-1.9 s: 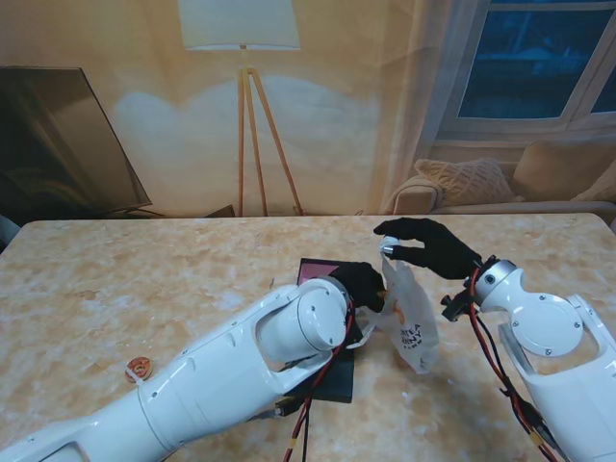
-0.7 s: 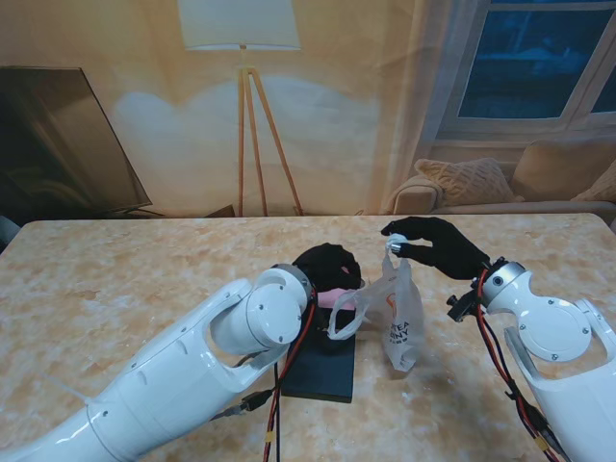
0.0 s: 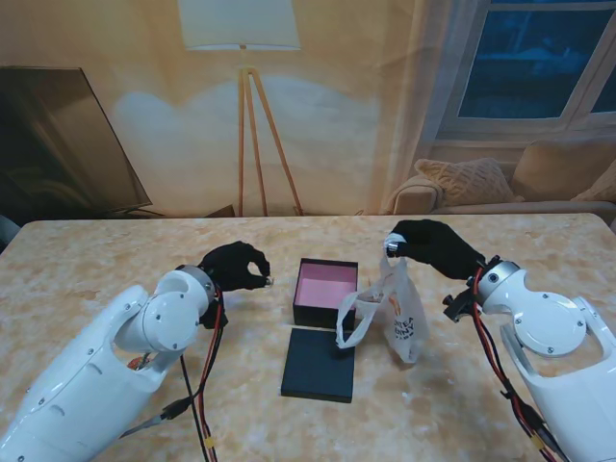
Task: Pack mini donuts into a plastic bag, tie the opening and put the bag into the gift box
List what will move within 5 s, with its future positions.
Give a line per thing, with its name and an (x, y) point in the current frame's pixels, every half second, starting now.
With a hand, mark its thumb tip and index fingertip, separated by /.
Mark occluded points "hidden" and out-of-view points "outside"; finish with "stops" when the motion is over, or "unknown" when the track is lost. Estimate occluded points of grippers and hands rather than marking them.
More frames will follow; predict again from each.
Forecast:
mini donut with red icing: (139, 369) (139, 369) (139, 369) (139, 369) (139, 369) (135, 374) (133, 379) (136, 375) (202, 332) (285, 304) (340, 295)
left hand: (270, 281)/(267, 272) (205, 311)/(212, 302) (163, 330)/(173, 321) (144, 351)/(159, 336) (136, 367)/(158, 346) (133, 376)/(148, 358) (132, 384)/(142, 369) (138, 379)/(145, 363) (203, 339)/(209, 321) (289, 309)/(291, 291) (345, 300)/(343, 283)

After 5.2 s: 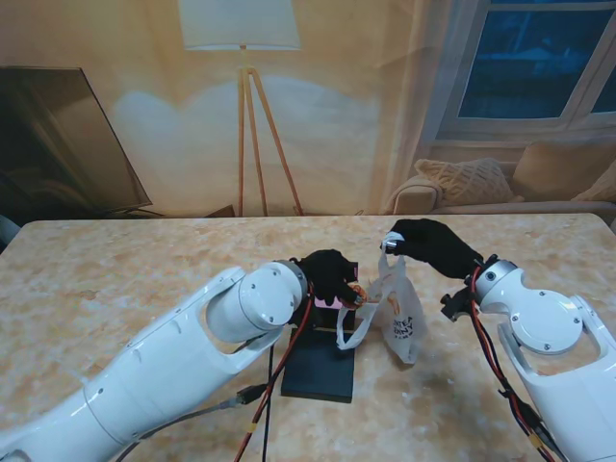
mini donut with red icing: (353, 295) (370, 289) (376, 291) (383, 300) (387, 301) (389, 301) (386, 296) hidden hidden hidden (390, 308)
white printed plastic bag: (395, 310) (396, 308) (398, 311) (405, 310) (409, 307) (406, 311) (404, 313) (410, 317) (401, 311) (395, 306) (399, 306)
left hand: (359, 300)/(355, 283) (375, 293)/(372, 279) (382, 295)/(380, 282) (389, 305)/(386, 290) (396, 305)/(391, 290) (395, 304)/(393, 292) (387, 302)/(391, 288) (385, 306)/(392, 297) (381, 294)/(386, 288) (376, 284)/(380, 279) (359, 282)/(365, 274)

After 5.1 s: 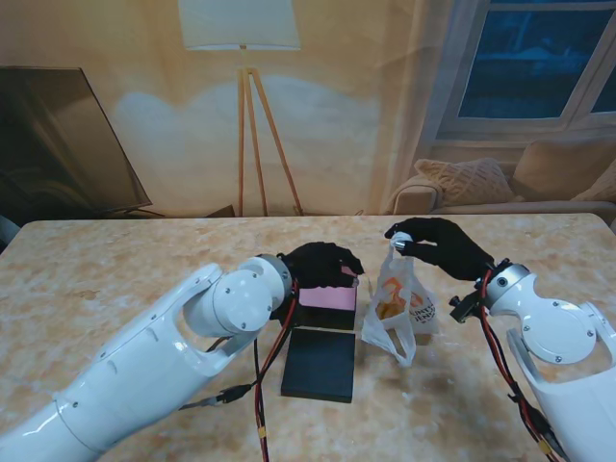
mini donut with red icing: (390, 308) (379, 306) (383, 306) (382, 305) (379, 305) (378, 303) (380, 301) (382, 298) (384, 299) (386, 301) (390, 303)
left hand: (356, 282)/(362, 272) (334, 332)/(354, 319) (335, 357)/(368, 340) (343, 363)/(375, 345) (351, 361)/(379, 343) (353, 356)/(377, 339) (352, 353)/(372, 337) (352, 351)/(369, 336) (354, 349)/(372, 334) (363, 345)/(381, 330) (369, 346)/(387, 333)

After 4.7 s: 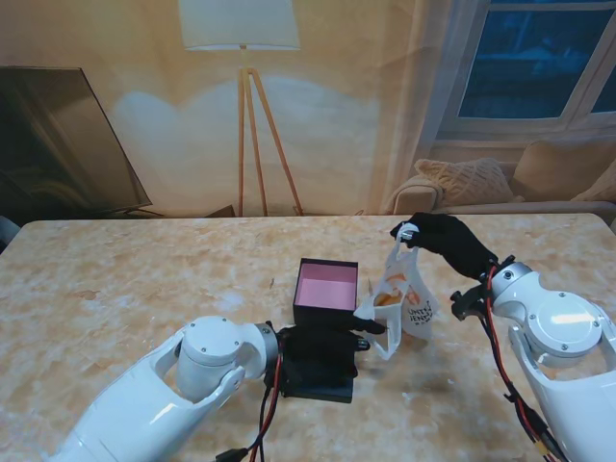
mini donut with red icing: (387, 300) (388, 303) (384, 302) (384, 307) (385, 315) (383, 322) (381, 323) (382, 323) (379, 321) hidden hidden
white printed plastic bag: (401, 298) (402, 299) (400, 301) (398, 304) (393, 312) (388, 321) (385, 323) (384, 322) (381, 321) (378, 322) (376, 322)
left hand: (368, 345)/(385, 330) (370, 343)/(386, 330) (370, 335)/(382, 324) (371, 335)/(379, 323) (366, 334)/(373, 320) (363, 324)/(370, 312) (364, 310)/(367, 297) (367, 307)/(371, 289) (365, 302)/(369, 285) (354, 309)/(367, 296) (344, 302)/(359, 283)
right hand: (400, 236)/(392, 233) (400, 235)/(390, 233) (397, 236)/(387, 234) (398, 240)/(388, 238) (400, 254)/(398, 247) (405, 272)/(406, 259) (405, 278)/(407, 262) (397, 276)/(401, 262) (394, 275)/(398, 260) (392, 263)/(398, 249) (391, 262)/(398, 249)

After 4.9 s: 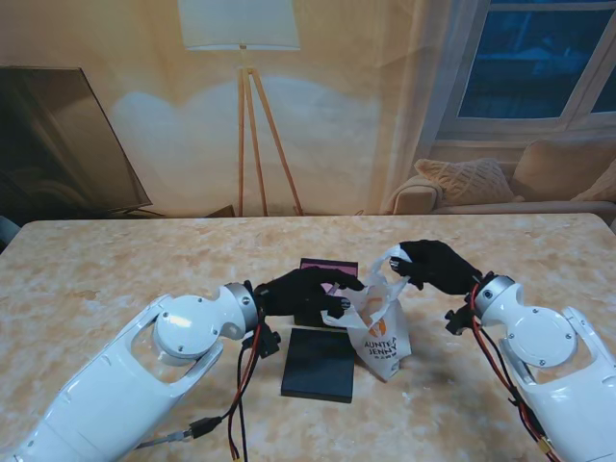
left hand: (347, 304)/(363, 287) (332, 293)/(345, 266) (298, 289)/(302, 268) (301, 312)/(300, 303) (311, 330)/(317, 314) (318, 339)/(334, 316) (321, 335)/(345, 311) (327, 321)/(350, 297) (335, 314)/(358, 290) (343, 306)/(367, 283) (349, 300)/(372, 277)
right hand: (391, 262)/(398, 249) (392, 260)/(399, 247) (393, 260)/(399, 246) (393, 260)/(399, 246) (392, 260)/(398, 246) (391, 260)/(397, 246) (390, 259)/(397, 245) (389, 258)/(395, 244) (389, 267)/(392, 251) (389, 276)/(390, 259) (388, 283)/(387, 266)

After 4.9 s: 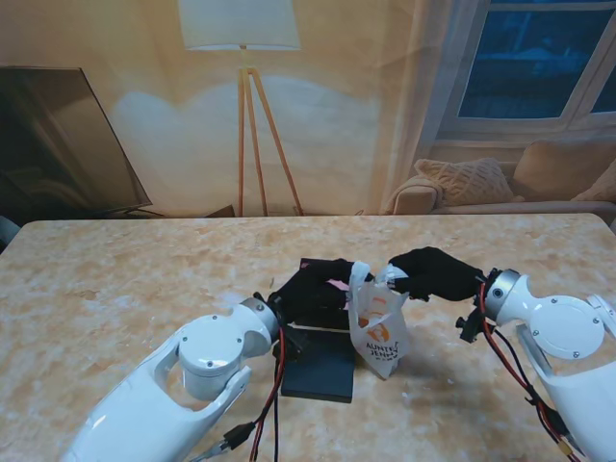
right hand: (389, 283)/(388, 265) (386, 285)/(385, 269) (382, 288)/(382, 273) (381, 290)/(379, 276) (379, 296)/(377, 280) (378, 295)/(375, 277) (379, 292)/(375, 272) (378, 289)/(374, 269) (377, 285)/(373, 266) (376, 282)/(372, 264) (376, 279)/(372, 262)

